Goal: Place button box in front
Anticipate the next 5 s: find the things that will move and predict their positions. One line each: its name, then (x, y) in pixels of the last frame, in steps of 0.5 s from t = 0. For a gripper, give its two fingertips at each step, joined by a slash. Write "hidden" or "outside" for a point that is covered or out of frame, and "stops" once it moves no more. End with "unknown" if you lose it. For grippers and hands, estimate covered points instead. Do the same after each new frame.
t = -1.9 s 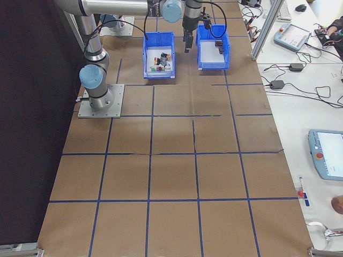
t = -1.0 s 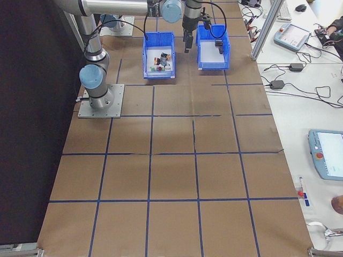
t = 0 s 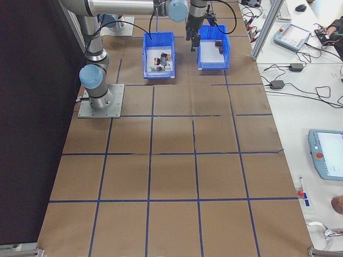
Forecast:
blue bin with colored buttons: (159, 55) (159, 55) (159, 55) (159, 55) (159, 55) (159, 55) (159, 55) (159, 55) (159, 55) (161, 53) (164, 50)
blue bin with dark components: (213, 48) (213, 48) (213, 48) (213, 48) (213, 48) (213, 48) (213, 48) (213, 48) (213, 48) (219, 51) (225, 55)
robot's left gripper: outside (152, 3)/(164, 7) (141, 19)/(154, 21) (137, 31)/(151, 33) (139, 37)/(152, 38) (139, 43)/(152, 44) (136, 46)/(149, 48) (137, 49)/(147, 51) (138, 50)/(147, 52) (143, 52)/(144, 52) (147, 53)/(147, 53)
robot's right gripper: (188, 41)/(193, 52) (198, 39)/(208, 48) (206, 31)/(219, 36) (202, 25)/(216, 27) (195, 27)/(208, 28) (191, 33)/(204, 33) (191, 39)/(203, 39) (194, 44)/(203, 43) (199, 43)/(200, 43) (201, 41)/(201, 41) (209, 43)/(209, 43)

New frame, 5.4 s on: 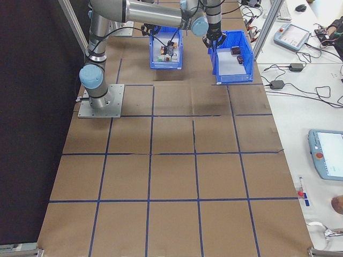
blue bin with colored buttons: (166, 47) (182, 41) (197, 36) (209, 42) (216, 48) (217, 53) stops
blue bin with dark components: (232, 58) (226, 69) (220, 79) (208, 85) (201, 88) (200, 87) (195, 85) (186, 80) (178, 75) (172, 69) (168, 64)
robot's left gripper: (153, 41)/(153, 41) (164, 30)/(164, 30) (183, 30)/(183, 30) (197, 39)/(197, 39) (202, 47)/(203, 47) (198, 50)/(207, 48) (197, 45)/(210, 43) (196, 32)/(210, 30) (189, 7)/(201, 9) outside outside
robot's right gripper: (214, 51)/(215, 51) (212, 62)/(212, 62) (200, 72)/(201, 72) (185, 79)/(185, 79) (181, 81)/(181, 81) (180, 80)/(180, 80) (177, 79)/(177, 79) (166, 77)/(166, 77) (160, 69)/(161, 69) (154, 62)/(154, 62) (151, 57)/(152, 57)

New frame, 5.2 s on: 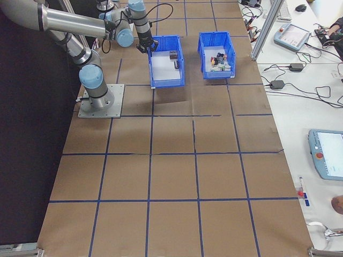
robot's left gripper: outside/(177, 0) outside outside outside stops
robot's right gripper: (151, 57)/(151, 57) (150, 57)/(150, 57) (152, 53)/(152, 53) (145, 52)/(157, 50) (146, 50)/(158, 49) (154, 43)/(167, 43) (172, 41)/(185, 43) (183, 43)/(193, 50) (187, 42)/(190, 53) (185, 41)/(184, 52) (184, 42)/(182, 52)

